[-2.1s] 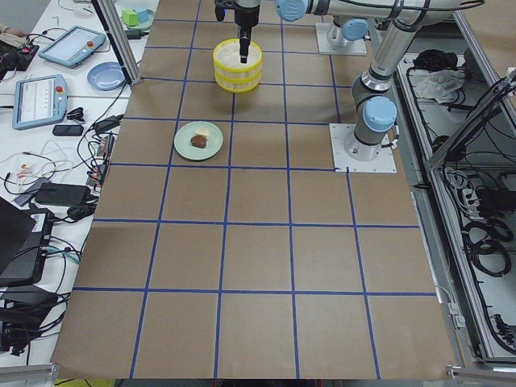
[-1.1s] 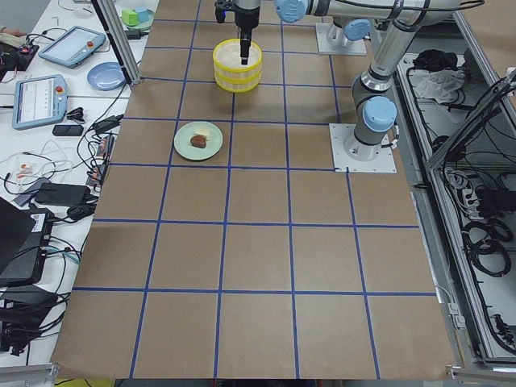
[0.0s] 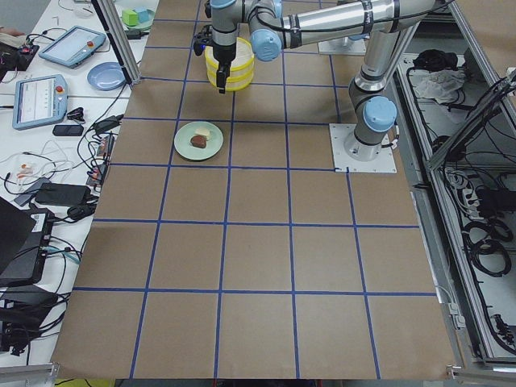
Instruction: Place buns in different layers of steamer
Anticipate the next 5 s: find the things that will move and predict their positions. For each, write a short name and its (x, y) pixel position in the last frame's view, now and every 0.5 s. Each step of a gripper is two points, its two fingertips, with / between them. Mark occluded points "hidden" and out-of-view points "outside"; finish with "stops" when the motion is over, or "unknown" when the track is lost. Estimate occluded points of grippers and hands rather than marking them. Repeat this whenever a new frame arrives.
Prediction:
yellow steamer top layer: (229, 57) (233, 36) (235, 26) (237, 18) (239, 14) (241, 16) (242, 17) stops
cream-white bun: (202, 132) (202, 132) (202, 132) (202, 132) (201, 131) (198, 127) (199, 115) (206, 89) (213, 63) (219, 59) (220, 60)
robot's left gripper: (222, 94)/(226, 78) (202, 111)/(211, 97) (195, 126)/(204, 116) (194, 134)/(203, 124) (197, 134)/(201, 129) (196, 130)/(197, 130) (193, 115)/(193, 114) (199, 84)/(199, 83) (209, 60)/(209, 59) (217, 57)/(218, 56) (219, 61)/(220, 51)
robot's right gripper: (232, 43)/(232, 42) (233, 25)/(234, 24) (232, 7)/(232, 6) (236, 3)/(236, 2) outside (243, 3)/(243, 2) (242, 4)/(242, 3) (240, 3)/(240, 2) (240, 4)/(240, 3) stops

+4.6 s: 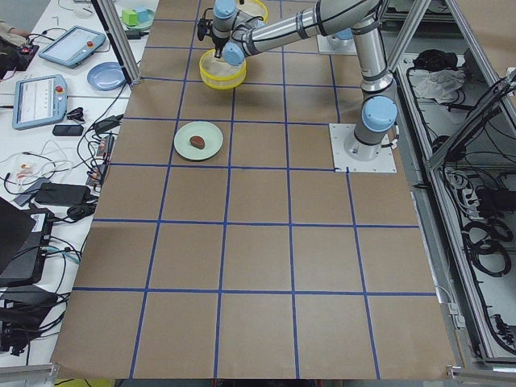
yellow steamer top layer: (244, 16) (245, 18) (242, 25) (232, 42) (227, 48) (224, 52) (223, 53) stops
brown bun: (198, 142) (198, 142) (198, 142) (198, 142) (198, 142) (197, 141) (196, 138) (194, 136) (195, 126) (197, 105) (202, 84)
robot's left gripper: (218, 57)/(219, 55) (218, 62)/(220, 48) (209, 73)/(213, 58) (198, 103)/(205, 88) (197, 133)/(206, 117) (197, 144)/(206, 129) (199, 148)/(206, 135) (199, 144)/(201, 140) (196, 134)/(198, 131) (200, 110)/(200, 109) (207, 81)/(207, 79)
robot's right gripper: (242, 6)/(242, 5) (243, 6)/(243, 5) (242, 13)/(242, 12) (232, 29)/(233, 28) (230, 36)/(230, 35) (230, 41)/(231, 40) (230, 42)/(231, 41) (229, 43)/(229, 41) (228, 43)/(229, 42) (230, 44)/(231, 42) (232, 17)/(237, 6)

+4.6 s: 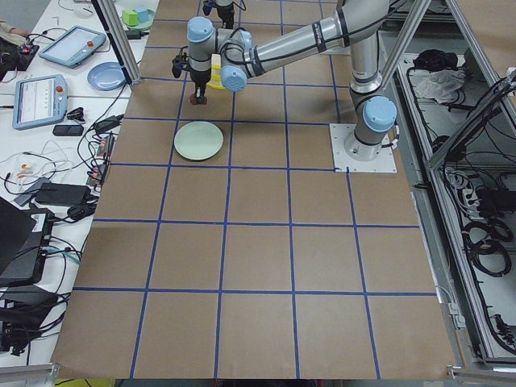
brown bun: (198, 99) (204, 78) (211, 58) (216, 41) hidden hidden hidden hidden hidden (228, 45) (228, 45)
robot's left gripper: (201, 103)/(202, 101) (210, 74)/(210, 72) (218, 51)/(217, 49) (219, 43)/(219, 41) (223, 46)/(219, 30) (224, 47)/(219, 27) (221, 54)/(218, 34) (218, 69)/(222, 52) (239, 64)/(243, 49) (251, 56)/(254, 40) (249, 57)/(252, 42)
robot's right gripper: (229, 43)/(231, 38) (238, 2)/outside outside outside outside outside outside outside outside outside outside

